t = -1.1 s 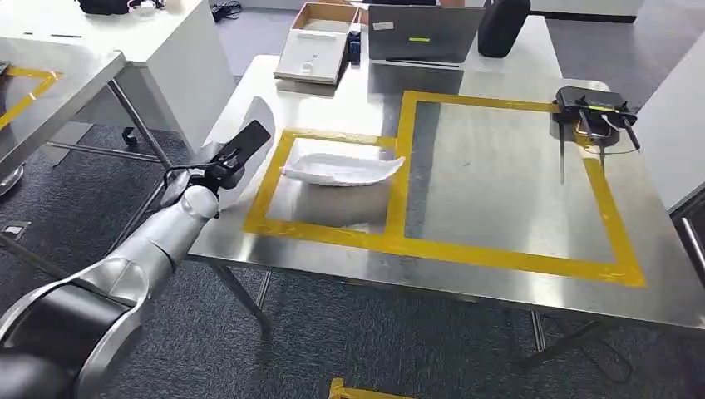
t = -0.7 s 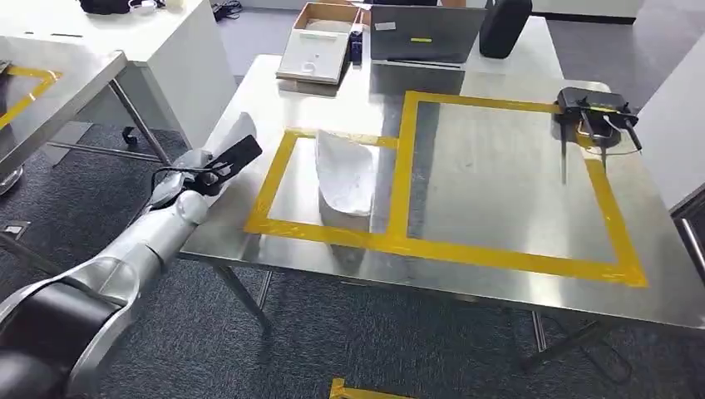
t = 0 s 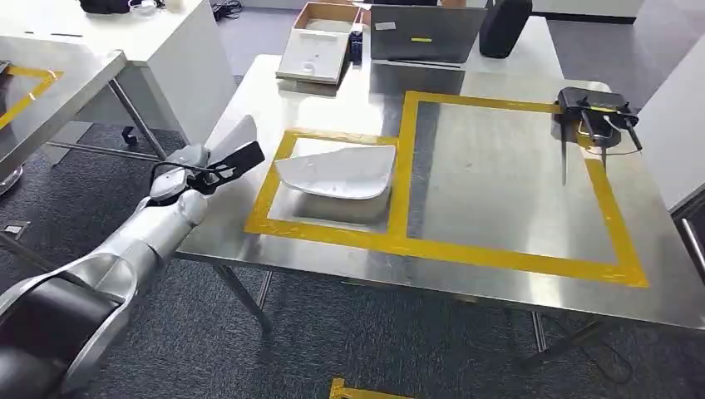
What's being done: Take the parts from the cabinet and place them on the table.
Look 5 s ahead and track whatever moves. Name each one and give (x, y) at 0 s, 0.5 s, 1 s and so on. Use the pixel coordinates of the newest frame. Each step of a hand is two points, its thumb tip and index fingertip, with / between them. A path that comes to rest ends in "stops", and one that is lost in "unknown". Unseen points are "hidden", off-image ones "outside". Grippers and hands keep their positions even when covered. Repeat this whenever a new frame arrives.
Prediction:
white curved plastic cover: (339, 173) (343, 172) (342, 173) (344, 173) (342, 181) (332, 179) (334, 182) (335, 181) (350, 182) (343, 175) (331, 158)
white curved plastic cover: (225, 155) (236, 176) (224, 176) (214, 176) (211, 180) (203, 176) (211, 176) (214, 172) (228, 164) (225, 160) (220, 150)
left robot hand: (232, 161)/(209, 145) (238, 166)/(214, 134) (245, 168)/(226, 136) (258, 171)/(248, 128) (264, 171)/(256, 127) (268, 169)/(259, 123) (264, 171)/(253, 127) (295, 159)/(280, 112) (343, 133)/(322, 85) stops

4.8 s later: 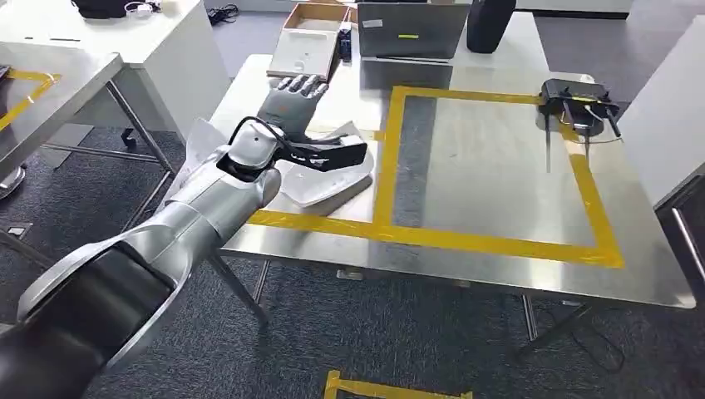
white curved plastic cover: (328, 168) (335, 143) (341, 119) (347, 104) (353, 91) (356, 76) (345, 63) (365, 46) (356, 35) (356, 31) (361, 29)
white curved plastic cover: (216, 158) (226, 138) (236, 119) (249, 101) (262, 86) (271, 73) (264, 62) (285, 42) (281, 33) (281, 30) (284, 26)
left robot hand: (347, 134)/(327, 85) (346, 133)/(327, 84) (345, 132)/(326, 84) (339, 139)/(323, 92) (326, 160)/(313, 118) (294, 212)/(286, 186) outside outside outside outside outside

